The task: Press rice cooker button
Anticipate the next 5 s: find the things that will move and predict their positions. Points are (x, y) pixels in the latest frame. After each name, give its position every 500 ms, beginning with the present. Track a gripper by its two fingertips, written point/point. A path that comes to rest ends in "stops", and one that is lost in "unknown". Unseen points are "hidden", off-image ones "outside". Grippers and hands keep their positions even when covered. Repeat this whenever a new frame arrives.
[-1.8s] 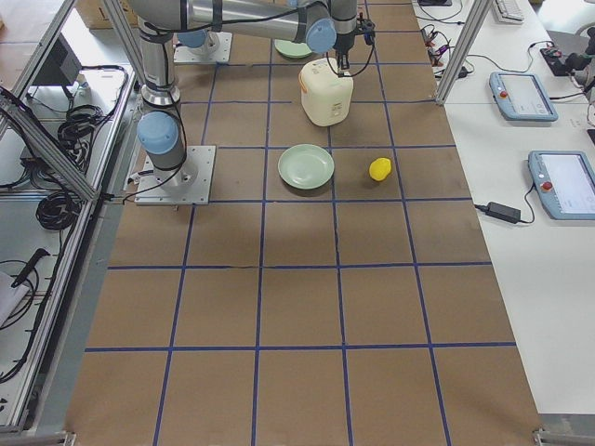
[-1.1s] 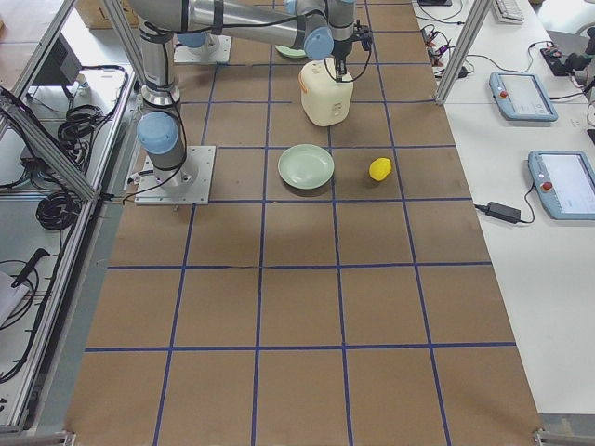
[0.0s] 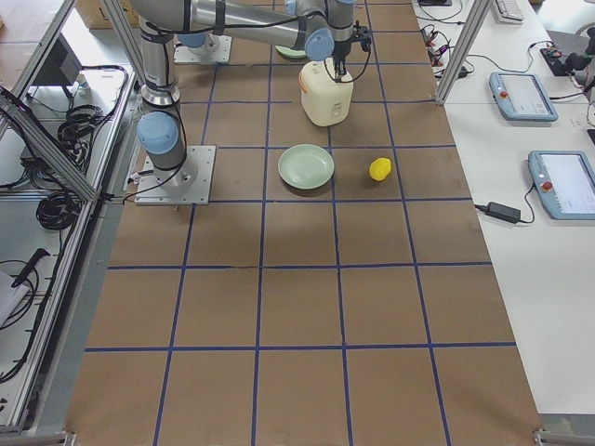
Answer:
robot gripper: (337, 82)/(340, 81) (338, 83)/(341, 82) (339, 78)/(342, 78) (340, 73)/(342, 73) (341, 69)/(343, 69) (337, 72)/(339, 72) (333, 75)/(335, 75) (331, 76)/(333, 76) (329, 77)/(331, 77) (326, 77)/(328, 77) (323, 76)/(324, 76)

